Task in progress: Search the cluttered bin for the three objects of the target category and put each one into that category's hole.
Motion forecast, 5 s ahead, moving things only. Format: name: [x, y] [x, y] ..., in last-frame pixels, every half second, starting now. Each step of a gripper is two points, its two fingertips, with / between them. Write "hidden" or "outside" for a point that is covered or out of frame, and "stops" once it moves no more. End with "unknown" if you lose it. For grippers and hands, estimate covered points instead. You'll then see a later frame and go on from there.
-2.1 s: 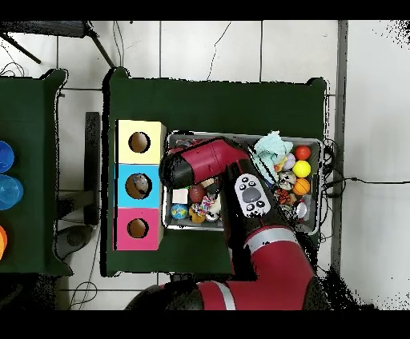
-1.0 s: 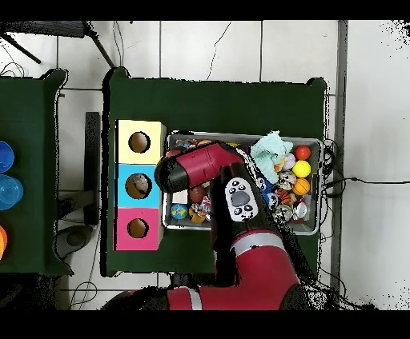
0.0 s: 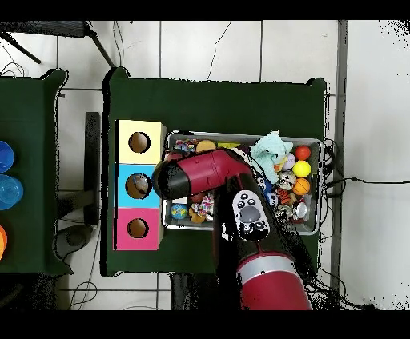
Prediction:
gripper: [181, 151]/[189, 151] [185, 154]/[185, 154] [185, 155]/[185, 155] [180, 156]/[192, 157] [178, 156]/[191, 156] [184, 148]/[196, 149] [191, 148]/[204, 149] [198, 148]/[211, 150] [201, 153]/[213, 154] [198, 153]/[210, 154] [189, 156]/[200, 158]

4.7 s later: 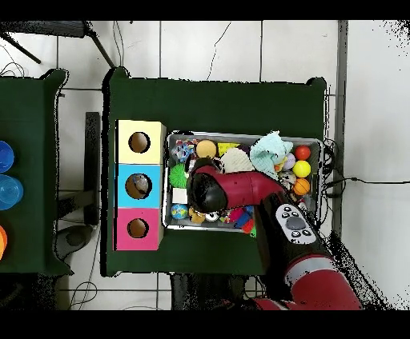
blue plastic-wrapped candy packet: [186, 150] [185, 152] [184, 152] [183, 150] [183, 152] [185, 153] [193, 151] [192, 159] [167, 177] [140, 191] [141, 201]
clear plastic-wrapped candy packet: [180, 153] [179, 153] [177, 152] [178, 148] [178, 148] stops
gripper: [196, 154]/[208, 155] [188, 157]/[199, 158] [181, 161]/[193, 161] [184, 166]/[187, 166] [185, 164]/[186, 164] [187, 160]/[188, 160] [196, 159]/[198, 159] [199, 167]/[200, 167] [171, 184]/[172, 185] [139, 201]/[141, 201] [140, 211]/[142, 211]

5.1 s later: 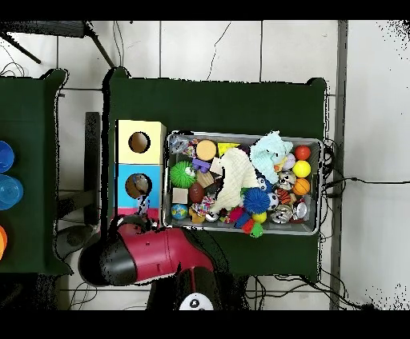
blue plastic-wrapped candy packet: [143, 203] [155, 201] [154, 199] [142, 194] [145, 196] [139, 186] hidden hidden hidden [139, 185] [139, 185]
gripper: [145, 212]/[146, 213] [155, 208]/[157, 208] [154, 204]/[155, 205] [142, 199]/[144, 199] [136, 200]/[147, 202] [140, 191]/[154, 194] [148, 171]/[162, 175] [159, 151]/[172, 155] [178, 141]/[191, 146] [190, 136]/[203, 141] [188, 129]/[201, 134]

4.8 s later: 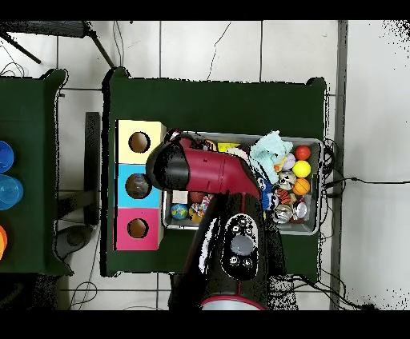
gripper: [189, 132]/[202, 138] [187, 126]/[199, 131] [188, 125]/[200, 130] [189, 124]/[201, 129] [188, 126]/[200, 130] [185, 126]/[197, 131] [185, 126]/[196, 130] [183, 136]/[195, 140] [182, 142]/[193, 147] [178, 145]/[189, 149] [181, 147]/[184, 148]

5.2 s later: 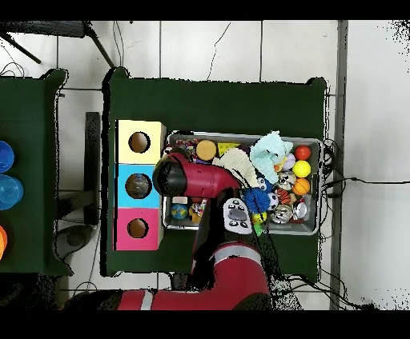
clear plastic-wrapped candy packet: hidden hidden hidden hidden hidden [145, 170] [140, 181] [139, 182] [138, 184] stops
gripper: [182, 147]/[185, 149] [182, 148]/[185, 149] [176, 147]/[179, 149] [176, 143]/[180, 145] [170, 146]/[174, 147] [150, 169]/[154, 170] [148, 180]/[151, 181] [144, 178]/[148, 180] [131, 181]/[135, 182] [129, 184]/[142, 189] [130, 193]/[143, 198]

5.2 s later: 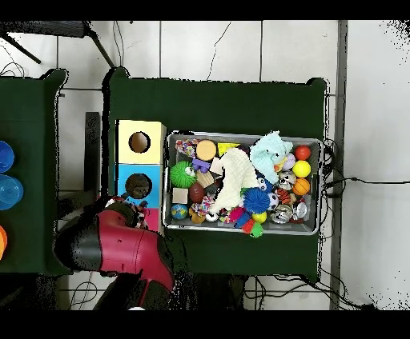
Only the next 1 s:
gripper: [133, 194]/[146, 200] [148, 184]/[161, 191] [171, 169]/[184, 177]

